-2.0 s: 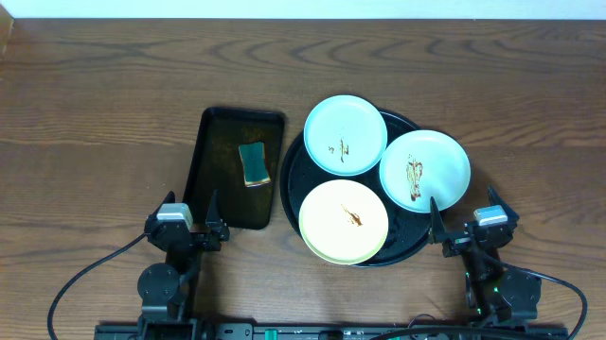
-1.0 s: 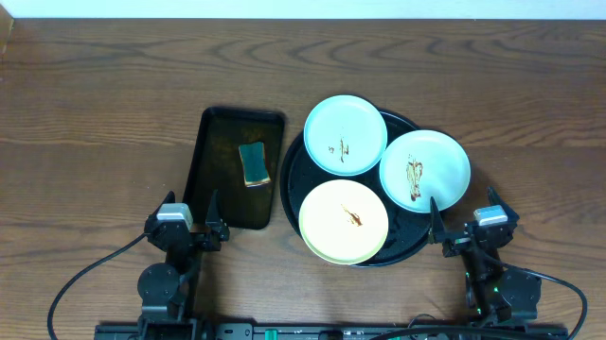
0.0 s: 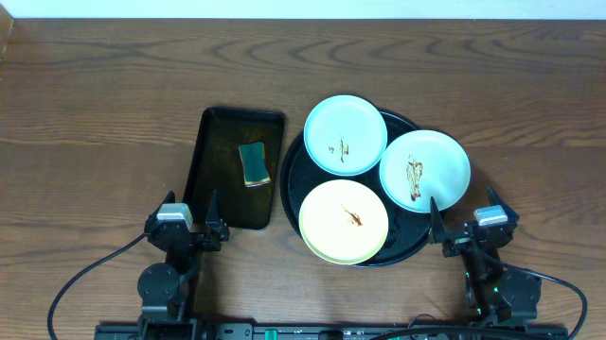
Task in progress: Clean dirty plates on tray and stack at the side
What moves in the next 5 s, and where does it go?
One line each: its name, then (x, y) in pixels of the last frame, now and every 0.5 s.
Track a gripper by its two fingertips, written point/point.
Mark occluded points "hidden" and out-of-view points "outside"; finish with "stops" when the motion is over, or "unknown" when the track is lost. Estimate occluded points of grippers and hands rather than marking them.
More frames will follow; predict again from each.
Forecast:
robot's left gripper: (173, 196)/(213, 193) (174, 197)/(214, 194) (173, 198)/(214, 194) (178, 186)/(219, 182) (190, 166)/(230, 162) (224, 143)/(258, 143) (240, 168)/(264, 167) (243, 170)/(261, 168) (238, 167)/(259, 165) (243, 165)/(256, 163) (248, 164)/(252, 164)
robot's right gripper: (433, 198)/(486, 189) (433, 197)/(484, 189) (433, 204)/(480, 203) (427, 193)/(473, 200) (404, 199)/(434, 202) (383, 209)/(416, 212) stops

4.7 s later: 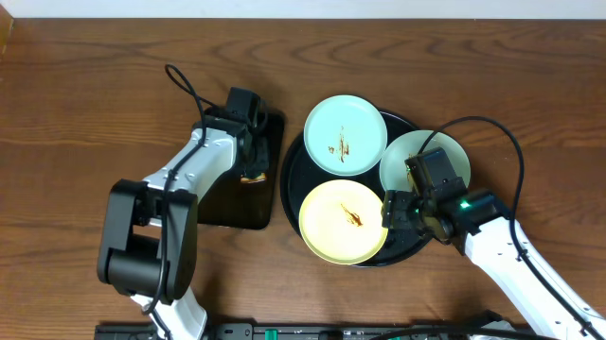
green and orange sponge: (251, 161) (251, 161) (248, 161) (245, 164) (244, 165) (245, 164) (245, 161) hidden (233, 112) (233, 112) hidden
robot's left gripper: (243, 165)/(257, 164) (250, 163)/(251, 163) (245, 169)/(246, 169) (240, 166)/(242, 166) (240, 167)/(242, 167) (240, 167)/(242, 167) (241, 161)/(243, 161) (225, 121)/(227, 121) (224, 118)/(226, 118) (224, 118)/(226, 118) (223, 131)/(225, 131)
robot's right gripper: (383, 209)/(417, 215) (383, 210)/(417, 215) (388, 212)/(413, 217) (384, 226)/(402, 229) (382, 226)/(399, 229) (384, 225)/(390, 227) (385, 223)/(385, 223) stops

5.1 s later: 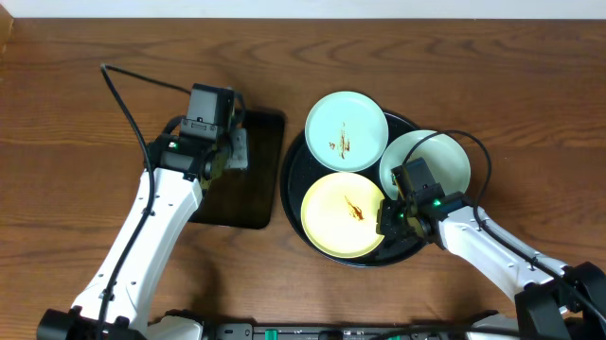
green and orange sponge: hidden (241, 147) (272, 156) (332, 194) (357, 212) (358, 216) (336, 191) (301, 176) (275, 172) (252, 170) (244, 170)
robot's left gripper: (222, 145)/(224, 145) (232, 154)/(234, 154) (261, 159)/(263, 159) (334, 195)/(336, 196) (362, 221)/(363, 221) (353, 221)/(354, 221) (325, 186)/(327, 186) (296, 180)/(298, 181) (244, 163)/(246, 163) (240, 170)/(241, 169) (235, 174)/(236, 173)

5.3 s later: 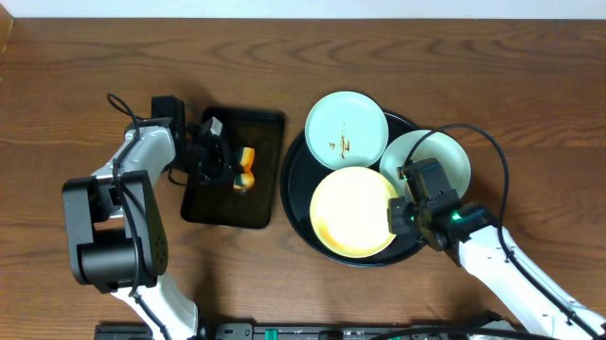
green and orange sponge: (244, 170) (238, 171) (231, 173) (237, 175) (245, 179) (248, 177) (248, 177) (247, 180) (250, 178) (234, 168) (232, 164)
yellow plate: (354, 212) (361, 195) (369, 179) (372, 169) (375, 160) (377, 157) (377, 157) (377, 157) (378, 157) (397, 155) (488, 151)
robot's left gripper: (239, 173)/(240, 172) (221, 163)/(223, 163) (225, 173)/(227, 173) (226, 181)/(230, 181) (239, 185)/(241, 184) (240, 178)/(242, 178) (232, 183)/(234, 183) (238, 184)/(242, 184) (245, 185)/(248, 185) (227, 169)/(229, 169) (226, 169)/(228, 169)
robot's right gripper: (397, 209)/(397, 209) (418, 171)/(418, 171) (404, 160)/(404, 160) (403, 153)/(403, 153) (404, 152)/(404, 152) (408, 151)/(408, 151) (408, 151)/(408, 151) (408, 151)/(408, 151) (405, 152)/(405, 152) (434, 143)/(434, 143) (535, 161)/(535, 161)

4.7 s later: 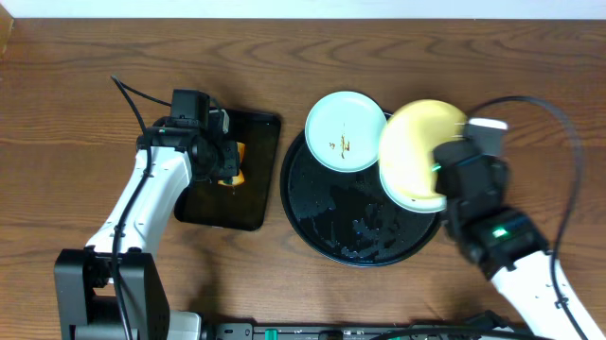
green and orange sponge: (232, 164) (232, 164) (232, 164) (232, 164) (232, 164) (232, 164) (233, 165) (250, 170) (309, 191) (359, 211) (371, 229)
yellow plate: (428, 150) (528, 152) (547, 175) (531, 173) stops
light blue plate: (425, 171) (425, 171) (425, 171) (425, 171) (425, 171) (420, 171) (411, 176) (396, 203) (381, 212) (368, 220) (369, 222)
light blue plate: (347, 131) (347, 131) (347, 131) (347, 131) (347, 131) (339, 134) (329, 137) stops
robot's left gripper: (226, 168)/(228, 168) (226, 169)/(228, 168) (226, 169)/(228, 169) (226, 169)/(228, 169) (226, 169)/(228, 169) (226, 169)/(228, 169) (226, 169)/(228, 169) (236, 171)/(238, 171) (304, 188)/(305, 189) (353, 212)/(354, 213) (370, 232)/(371, 233)
robot's right gripper: (476, 154)/(476, 154) (574, 175)/(574, 175) (590, 199)/(590, 199) (554, 178)/(564, 191) (468, 158)/(483, 163) (454, 170)/(461, 172) (456, 178)/(456, 178) (436, 202)/(436, 202) (414, 206)/(414, 206) (410, 215)/(410, 215) (411, 218)/(411, 218)

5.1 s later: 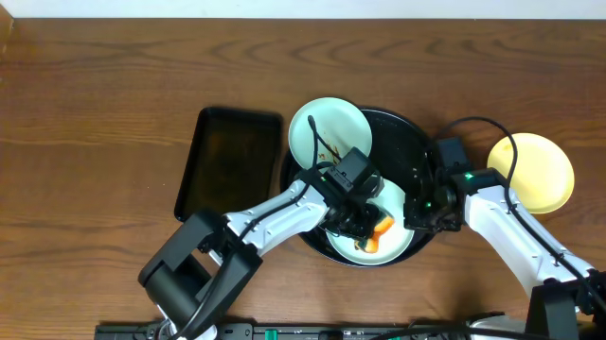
green and orange sponge: (374, 232) (363, 222) (361, 219) (358, 218) (361, 209) (364, 199) hidden hidden hidden hidden (241, 159)
robot's left gripper: (368, 232)/(369, 233) (355, 219)/(357, 219) (354, 217)/(356, 218) (353, 217)/(355, 217) (334, 204)/(336, 204) (354, 193)/(356, 194) (357, 203)/(358, 204) (327, 195)/(329, 196) (311, 182)/(315, 183) (261, 161)/(265, 161) (233, 161)/(235, 161)
robot's right gripper: (412, 221)/(412, 221) (418, 224)/(418, 224) (405, 210)/(413, 211) (405, 218)/(405, 218) stops

